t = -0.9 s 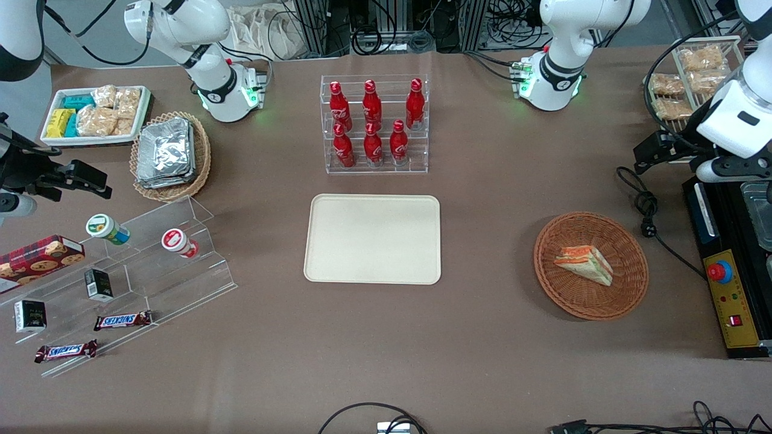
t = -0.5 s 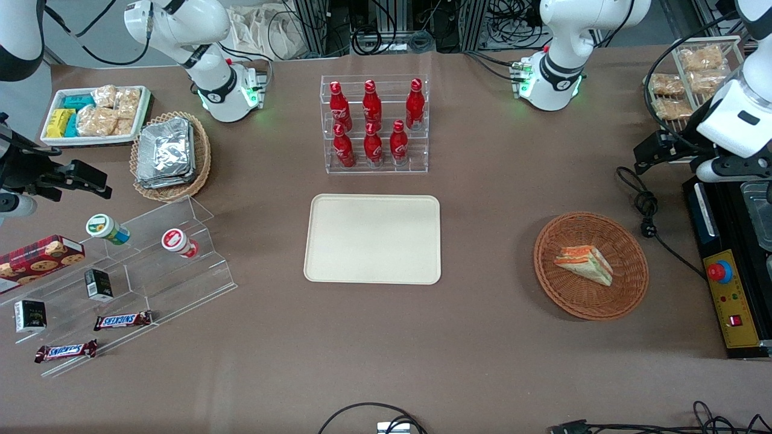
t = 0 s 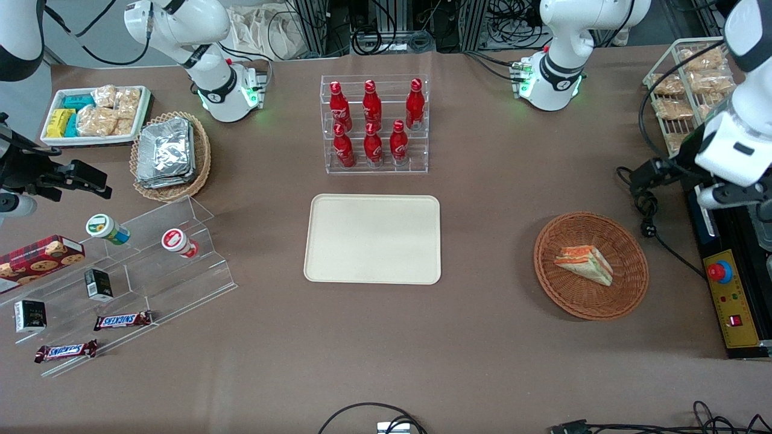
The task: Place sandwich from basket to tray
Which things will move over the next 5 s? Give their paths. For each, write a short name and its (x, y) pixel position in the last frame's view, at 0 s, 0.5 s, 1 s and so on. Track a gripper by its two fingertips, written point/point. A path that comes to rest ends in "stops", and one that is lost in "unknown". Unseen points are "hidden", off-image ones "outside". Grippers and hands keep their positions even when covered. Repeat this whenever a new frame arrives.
triangular sandwich: (586, 263) (586, 263) (586, 263) (586, 263) (586, 263) (586, 263) (591, 262) (613, 254) (594, 241) (526, 239) (466, 242)
gripper: (634, 193)/(681, 186) (616, 247)/(644, 220) (595, 269)/(616, 240) (584, 263)/(602, 236) (584, 264)/(601, 237) (581, 265)/(595, 243) (590, 255)/(594, 251) (615, 243)/(620, 241) (611, 227)/(618, 227) (520, 198)/(527, 199) (465, 215)/(471, 217)

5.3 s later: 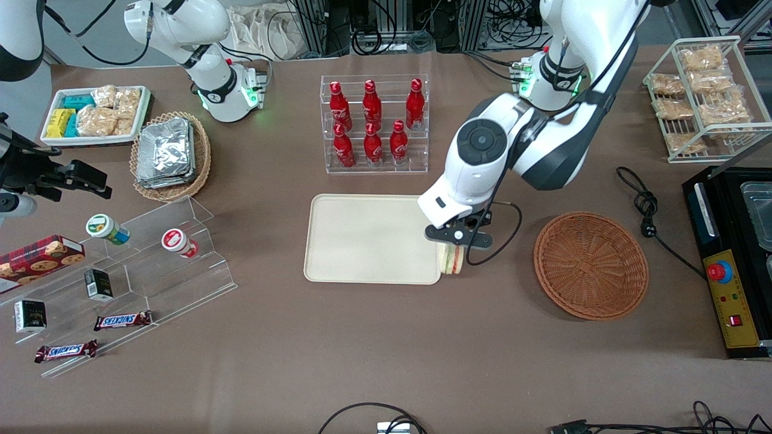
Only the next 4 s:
triangular sandwich: (450, 250) (437, 248) (426, 247) stops
gripper: (452, 226)/(458, 227) (435, 233)/(440, 234) (424, 229)/(429, 230) (420, 232)/(428, 233) (408, 234)/(439, 239) (410, 242)/(445, 245) (452, 251)/(491, 247) (571, 232)/(614, 225) (622, 192)/(669, 188)

